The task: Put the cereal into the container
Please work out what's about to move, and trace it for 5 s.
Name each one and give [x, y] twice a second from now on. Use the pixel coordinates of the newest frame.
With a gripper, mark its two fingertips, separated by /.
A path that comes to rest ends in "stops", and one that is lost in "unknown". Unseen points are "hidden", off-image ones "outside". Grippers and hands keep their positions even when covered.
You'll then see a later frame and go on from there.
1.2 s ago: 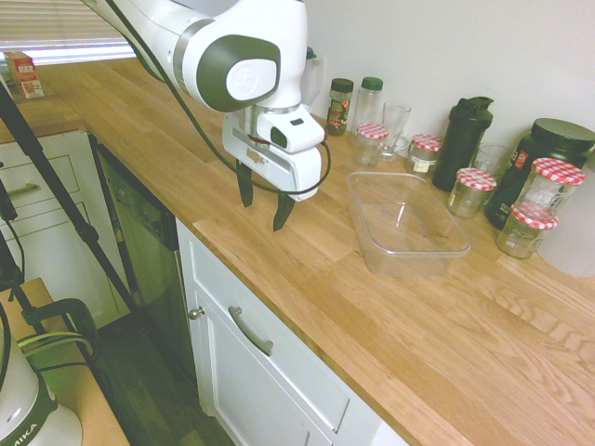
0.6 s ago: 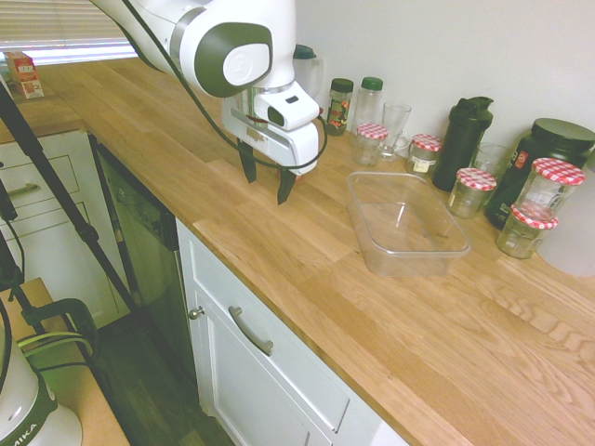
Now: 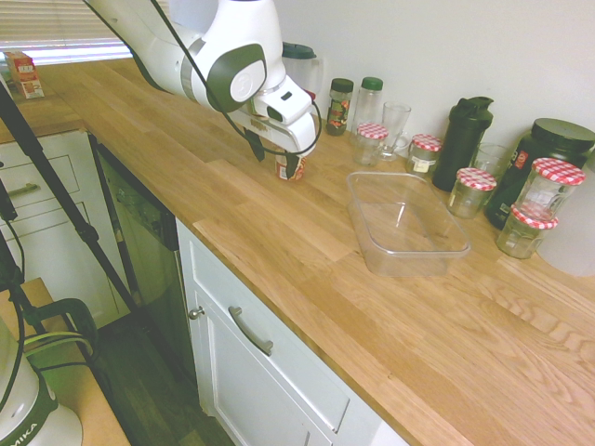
small red and white cereal cup: [290, 162] [290, 162] [289, 160] [287, 158] [289, 155] [291, 153] [304, 140] [332, 136] [369, 160] [385, 187] [396, 208]
robot gripper: [261, 161]/[288, 179] [266, 158]/[293, 174] [271, 155]/[296, 170] [275, 152]/[299, 165] [278, 149]/[300, 160] [279, 146]/[300, 157] [290, 133]/[312, 145] [316, 130]/[340, 144] [352, 153]/[378, 169] [367, 178]/[394, 196] [379, 196]/[405, 217]

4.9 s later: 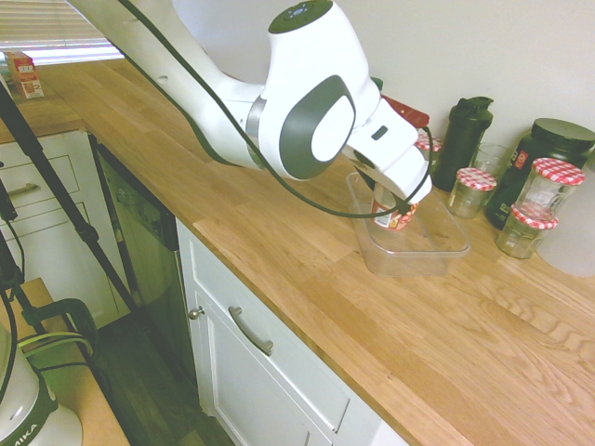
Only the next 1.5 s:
small red and white cereal cup: [395, 205] [397, 216] [399, 226] [401, 236]
robot gripper: [377, 194]/[404, 215] [382, 202]/[408, 223] [386, 210]/[412, 230] [390, 217]/[416, 238]

